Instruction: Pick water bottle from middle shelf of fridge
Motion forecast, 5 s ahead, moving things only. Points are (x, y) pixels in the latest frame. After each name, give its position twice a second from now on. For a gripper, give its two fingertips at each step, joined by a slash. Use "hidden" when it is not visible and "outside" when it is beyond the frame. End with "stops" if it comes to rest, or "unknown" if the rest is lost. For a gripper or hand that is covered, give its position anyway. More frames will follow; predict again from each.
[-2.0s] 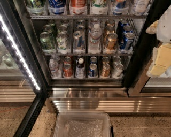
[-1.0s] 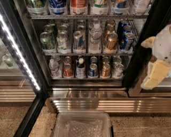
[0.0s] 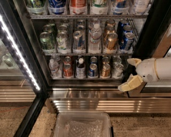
gold soda can: (111, 42) (111, 42) (111, 42) (111, 42) (111, 42) (111, 42) (111, 42) (112, 41) (114, 40) (114, 41) (113, 41)
robot gripper: (127, 60)/(118, 88) (125, 59)/(116, 86) (113, 56)/(107, 81) (105, 52)/(100, 77) (102, 48)/(97, 73) (102, 47)/(96, 72) (100, 43)/(95, 68) (101, 41)/(94, 67) (101, 40)/(94, 65) (100, 42)/(94, 63) (100, 43)/(95, 61)

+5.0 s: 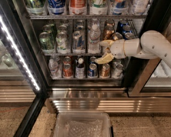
clear water bottle: (94, 39) (96, 39) (95, 38) (95, 38) (94, 38) (90, 39) (87, 39) (85, 40) (85, 41) (84, 40) (84, 40)
robot gripper: (100, 43)/(95, 61) (102, 39)/(96, 62) (102, 39)/(94, 62) (100, 40)/(91, 62) (99, 40)/(90, 61) (95, 39)/(86, 59) (91, 37)/(81, 57) (89, 37)/(81, 53) (89, 37)/(83, 48) stops

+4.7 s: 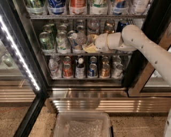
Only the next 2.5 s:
clear water bottle: (83, 40) (84, 40) (85, 39) (87, 41) (87, 43) (90, 43)
blue and silver Red Bull can: (75, 41) (76, 41) (78, 41) stops
clear water bottle: (93, 29) (93, 30) (94, 31) (95, 33) (95, 35) (95, 35)
robot gripper: (88, 36)/(83, 47) (88, 36)/(83, 47) (89, 36)/(84, 47) (92, 38)/(87, 49) (92, 40)/(86, 52) (95, 40)/(87, 52)

